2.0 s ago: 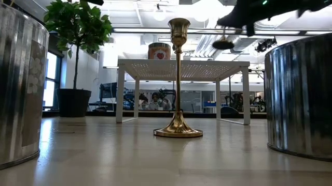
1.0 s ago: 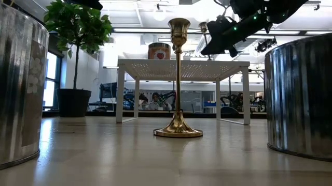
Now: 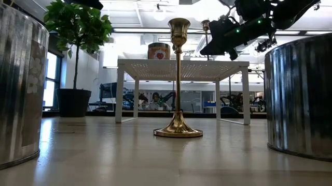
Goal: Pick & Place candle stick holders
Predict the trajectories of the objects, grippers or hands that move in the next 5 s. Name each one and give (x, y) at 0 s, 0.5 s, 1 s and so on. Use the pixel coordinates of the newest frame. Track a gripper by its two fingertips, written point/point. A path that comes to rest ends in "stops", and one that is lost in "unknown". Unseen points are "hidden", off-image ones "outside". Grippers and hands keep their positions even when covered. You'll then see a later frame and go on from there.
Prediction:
robot's left gripper: outside outside outside outside outside (102, 1)/outside (100, 2)/outside (99, 3)/outside (99, 5)/outside (100, 12)/(97, 2) (101, 12)/(97, 1)
robot's right gripper: (202, 57)/(202, 57) (201, 59)/(202, 59) (198, 56)/(201, 58) (197, 54)/(202, 58) (204, 46)/(210, 52) (224, 31)/(226, 40) (241, 12)/(235, 28) (265, 14)/(250, 38) outside/(266, 18) (299, 10)/(275, 42) (318, 26)/(286, 57)

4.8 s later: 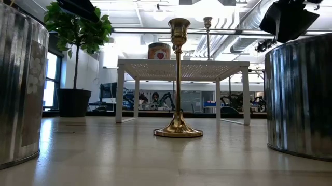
silver candle jar with orange label: (307, 96) (307, 96) (307, 96) (307, 96) (306, 97) (305, 97) (303, 98) (297, 86) (287, 63) (241, 11) (191, 6)
robot's right gripper: (310, 3)/(279, 42) (305, 43)/(279, 69) (294, 48)/(276, 69) (291, 50)/(274, 69) (292, 71)/(275, 85) (292, 71)/(274, 85) (277, 76)/(269, 83) (263, 81)/(263, 81) (267, 56)/(267, 56) outside outside

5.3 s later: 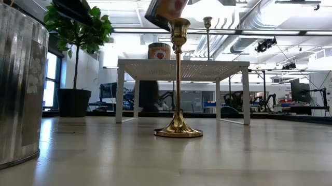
silver candle jar with orange label: (168, 8) (158, 17) (161, 36) (166, 42) (165, 42) (161, 42) stops
robot's left gripper: (96, 16)/(90, 5) (95, 17)/(89, 7) (95, 17)/(90, 7) (95, 17)/(89, 7) (95, 17)/(90, 6) (93, 24)/(88, 15) (90, 34)/(84, 27) (90, 34)/(84, 27) (88, 34)/(81, 26) (90, 32)/(82, 24) (97, 23)/(91, 12)
robot's right gripper: outside (165, 11)/(165, 11) (168, 34)/(168, 34) (172, 37)/(172, 37) (171, 38)/(171, 38) (168, 39)/(168, 39) (164, 36)/(165, 37) (164, 36)/(166, 37) outside outside outside

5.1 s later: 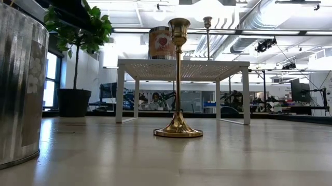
robot's left gripper: (98, 22)/(92, 9) (102, 18)/(97, 4) (112, 2)/outside (111, 2)/outside (109, 8)/outside (109, 9)/outside (109, 10)/outside (108, 9)/outside (108, 9)/outside (107, 9)/outside (107, 9)/outside

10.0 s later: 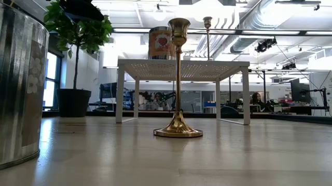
brass candlestick holder: hidden hidden hidden hidden hidden hidden (301, 41) (230, 16) (211, 19) (213, 31) (203, 38)
robot's right gripper: outside outside outside outside outside outside outside outside outside (221, 3)/(224, 9) (211, 12)/(215, 17)

